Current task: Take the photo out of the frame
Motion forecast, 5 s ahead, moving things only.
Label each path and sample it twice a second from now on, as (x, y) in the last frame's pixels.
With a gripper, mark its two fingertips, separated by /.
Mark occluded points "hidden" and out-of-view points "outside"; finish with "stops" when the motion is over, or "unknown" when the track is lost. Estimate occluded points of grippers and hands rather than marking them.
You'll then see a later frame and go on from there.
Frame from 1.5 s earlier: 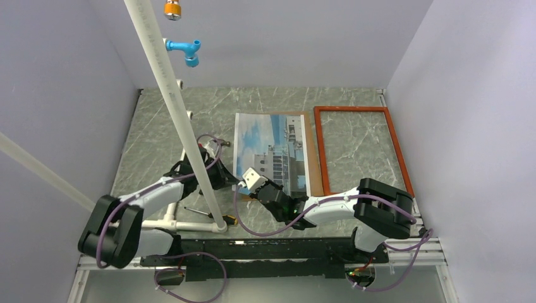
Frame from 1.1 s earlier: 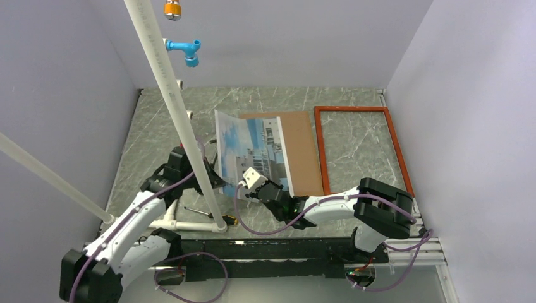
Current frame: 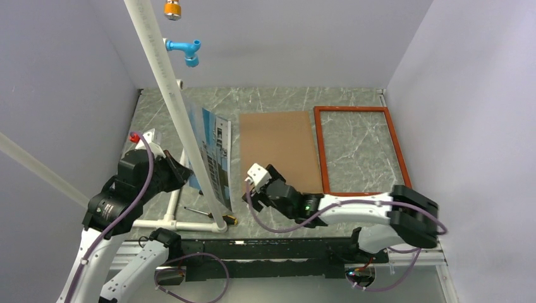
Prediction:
photo print of building and sky: (209, 155) (211, 149) (209, 142) (208, 135) (220, 140) (279, 115) (273, 114) (277, 137) (280, 162) (278, 156) (276, 155)
robot's left gripper: (192, 170)/(192, 170) (202, 164)/(202, 164) (207, 161)/(207, 161) (208, 158)/(208, 158) (191, 160)/(207, 153) (187, 164)/(205, 157) (189, 167)/(207, 160) (191, 168)/(208, 161) (195, 168)/(211, 161) stops
robot's right gripper: (248, 194)/(263, 176) (230, 214)/(244, 191) (223, 191)/(233, 180) (223, 182)/(224, 182) (245, 155)/(245, 155) (292, 112)/(292, 112) (267, 127)/(267, 127) (257, 188)/(257, 188) (277, 198)/(277, 197) (272, 189)/(272, 189) (273, 189)/(273, 187)

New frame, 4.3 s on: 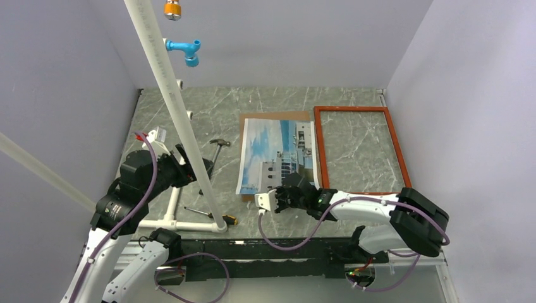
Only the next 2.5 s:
robot's left gripper: (195, 168)/(212, 161) (196, 169)/(212, 162) (196, 169)/(212, 162) (194, 171)/(211, 164) (178, 169)/(198, 166) (163, 167)/(185, 166)
robot's right gripper: (273, 190)/(273, 190) (272, 190)/(272, 189) (275, 198)/(273, 179) (277, 186)/(292, 162) (317, 151)/(346, 152) (339, 148)/(368, 157)

